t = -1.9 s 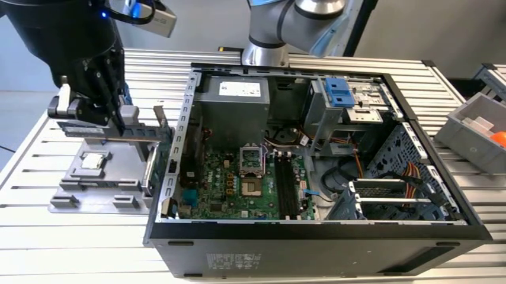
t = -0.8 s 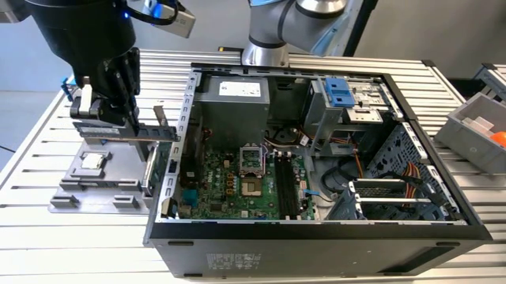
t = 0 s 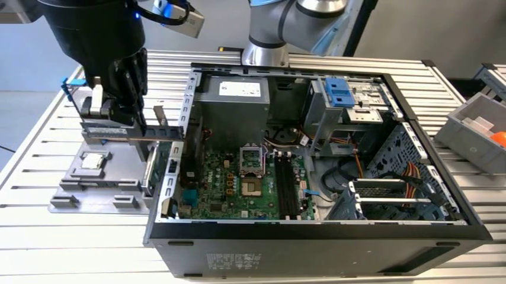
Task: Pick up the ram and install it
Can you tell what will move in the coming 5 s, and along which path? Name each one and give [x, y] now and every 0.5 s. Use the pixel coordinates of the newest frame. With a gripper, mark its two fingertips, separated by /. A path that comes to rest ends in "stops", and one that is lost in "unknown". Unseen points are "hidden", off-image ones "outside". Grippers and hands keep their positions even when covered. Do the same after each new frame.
RAM stick: [133, 132] [139, 132] [146, 132] [153, 132] [160, 133] [166, 133] [173, 133] [179, 133] [188, 133] [197, 132] [207, 132]
gripper: [139, 131]/[139, 131] [145, 131]/[145, 131] [152, 131]/[152, 131] [159, 132]/[159, 132] [166, 132]/[166, 132] [173, 132]/[173, 132] [179, 132]/[179, 132] [186, 132]/[186, 132] [194, 132]/[194, 132] [203, 132]/[203, 132] [212, 132]/[212, 132]

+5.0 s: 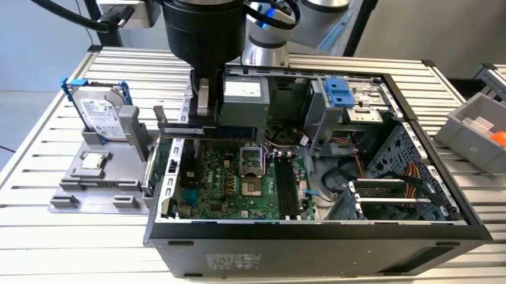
RAM stick: [207, 132] [214, 131] [221, 130] [229, 129] [237, 129] [244, 129] [249, 128] [255, 128] [260, 127] [265, 127] [270, 126]
gripper: [212, 132]/[212, 132] [220, 131]/[220, 131] [228, 130]/[228, 130] [235, 130]/[235, 130] [242, 129]/[242, 129] [248, 129]/[248, 129] [254, 129]/[254, 129] [260, 129]/[260, 129] [265, 129]/[265, 129] [270, 128]/[270, 128] [274, 127]/[274, 127]

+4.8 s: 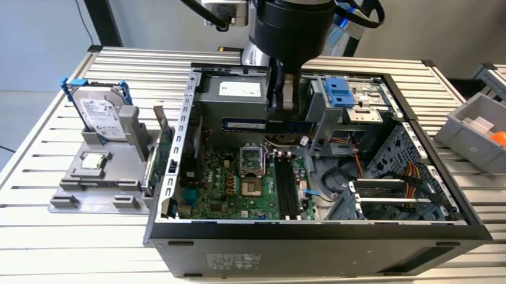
RAM stick: [268, 126] [274, 125] [279, 123] [285, 122] [290, 121] [295, 121] [301, 121] [306, 121] [309, 121] stops
gripper: [272, 127]/[272, 127] [277, 125]/[277, 125] [282, 124]/[282, 124] [287, 122]/[287, 122] [293, 122]/[293, 122] [298, 122]/[298, 122] [303, 122]/[303, 122] [309, 122]/[309, 122] [313, 122]/[313, 122] stops

